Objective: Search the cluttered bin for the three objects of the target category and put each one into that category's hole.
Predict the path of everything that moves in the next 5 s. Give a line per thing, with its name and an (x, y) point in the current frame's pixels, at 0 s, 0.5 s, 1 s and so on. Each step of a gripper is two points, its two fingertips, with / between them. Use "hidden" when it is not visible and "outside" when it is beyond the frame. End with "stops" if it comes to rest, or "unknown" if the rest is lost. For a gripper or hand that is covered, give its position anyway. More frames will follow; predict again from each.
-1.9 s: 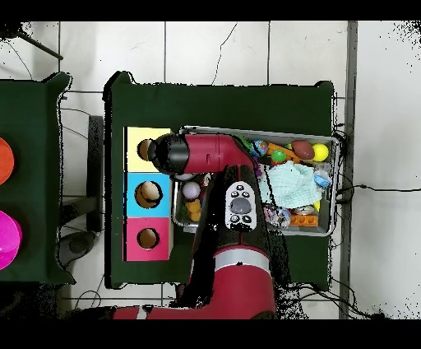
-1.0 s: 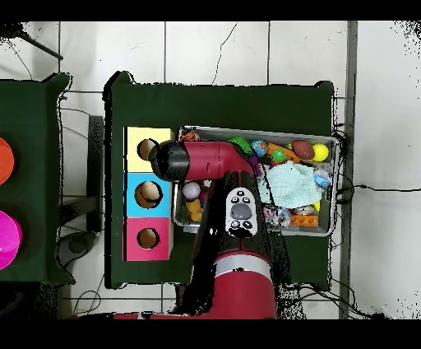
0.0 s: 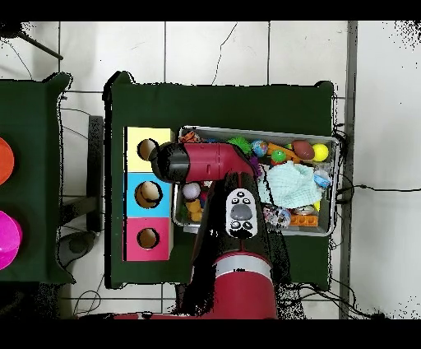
cream cloth: hidden (212, 170) (212, 170) (212, 170) (212, 170) (212, 170) (212, 170) (212, 171) (211, 172) (211, 173) (202, 171)
gripper: (186, 155)/(199, 153) (204, 152)/(217, 151) (223, 152)/(230, 152) (224, 152)/(224, 152) (224, 152)/(224, 152) (224, 153)/(224, 153) (224, 153)/(224, 153) (221, 160)/(221, 160) (216, 169)/(216, 169) (215, 168)/(215, 168) (204, 168)/(204, 168)

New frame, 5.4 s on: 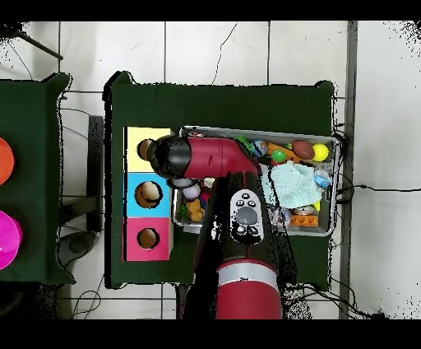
cream cloth: (192, 170) hidden hidden hidden hidden (167, 159) (159, 148) (153, 140) stops
gripper: (191, 169)/(191, 169) (180, 167)/(180, 167) (177, 167)/(177, 167) (164, 172)/(164, 172) (150, 179)/(150, 179) (152, 155)/(152, 155) (146, 136)/(146, 136) (141, 136)/(141, 136) (145, 125)/(145, 125) (146, 123)/(146, 123) (145, 127)/(145, 127)

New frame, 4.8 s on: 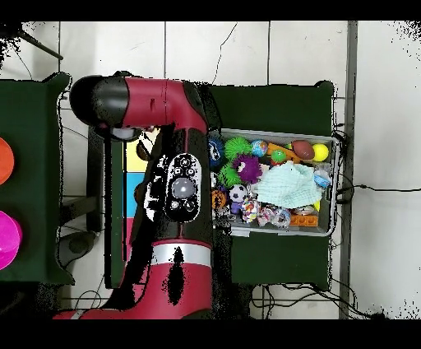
cream cloth: (153, 138) (159, 142) (178, 151) (195, 155) (206, 159) (210, 162) (213, 161) (213, 166) (213, 168) stops
gripper: (145, 123)/(145, 123) (145, 132)/(145, 132) (171, 138)/(171, 138) (221, 138)/(221, 138) (242, 137)/(242, 137) (235, 147)/(235, 147) (225, 158)/(225, 158) (219, 170)/(219, 170) (217, 177)/(217, 177) (217, 178)/(217, 178) (209, 176)/(209, 176)

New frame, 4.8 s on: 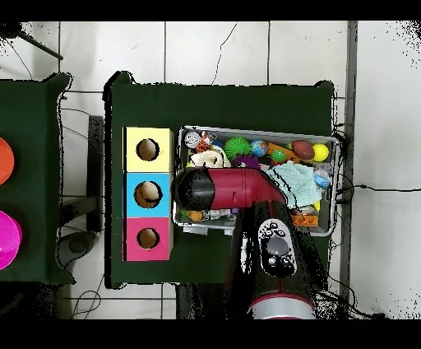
gripper: (212, 177)/(212, 177) (195, 169)/(195, 169) (197, 168)/(197, 168) (219, 166)/(219, 166) (220, 164)/(220, 164) (217, 165)/(218, 165) (211, 164)/(224, 165) (211, 161)/(224, 162) (214, 162)/(228, 164) (222, 170)/(237, 172) (219, 182)/(234, 184)

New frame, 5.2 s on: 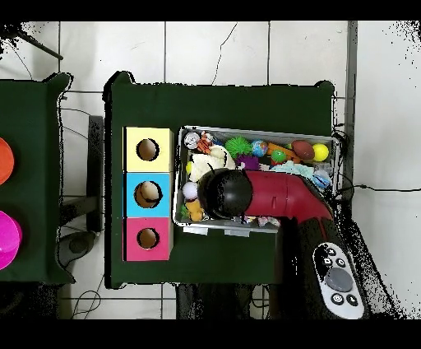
gripper: (220, 185)/(234, 187) (229, 185)/(243, 187) (239, 191)/(253, 193) (236, 207)/(250, 209) (228, 219)/(242, 221) (223, 220)/(237, 221) (217, 213)/(231, 214) (219, 200)/(233, 201) (218, 189)/(232, 189) (216, 179)/(230, 180) (219, 173)/(232, 174)

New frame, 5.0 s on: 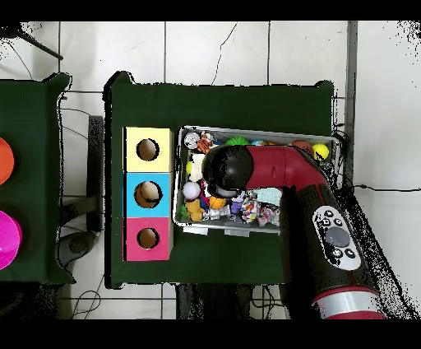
gripper: (219, 173)/(232, 174) (217, 174)/(230, 175) (207, 174)/(221, 175) (218, 173)/(231, 174) (241, 173)/(255, 176) (258, 177)/(271, 181) (258, 181)/(271, 184) (252, 180)/(265, 183) (240, 183)/(253, 185) (236, 186)/(249, 188) (230, 184)/(244, 185)

